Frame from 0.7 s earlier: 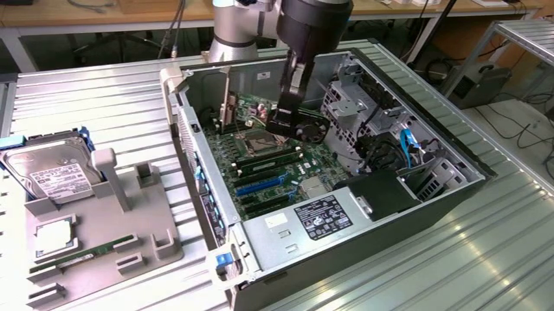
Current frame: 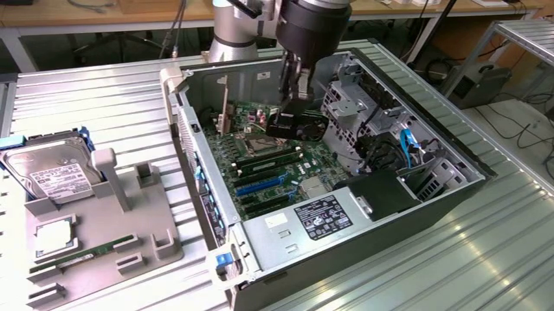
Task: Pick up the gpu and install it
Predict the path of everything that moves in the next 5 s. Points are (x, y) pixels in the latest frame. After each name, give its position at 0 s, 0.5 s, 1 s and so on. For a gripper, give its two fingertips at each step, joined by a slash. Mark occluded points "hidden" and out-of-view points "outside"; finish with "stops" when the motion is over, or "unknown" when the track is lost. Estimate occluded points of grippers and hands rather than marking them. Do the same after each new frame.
graphics card with black fan: (275, 122) (274, 124) (273, 127) (273, 130) (272, 134) (270, 137) (268, 140) (266, 143) (265, 146) (264, 148) (262, 151)
gripper: (283, 115)/(283, 122) (281, 117)/(283, 125) (281, 119)/(283, 127) (280, 121)/(284, 129) (279, 124)/(284, 132) (277, 128)/(282, 135) (274, 131)/(279, 138) (272, 134)/(277, 141) (272, 138)/(277, 145) (272, 142)/(276, 149) (269, 146)/(273, 153)

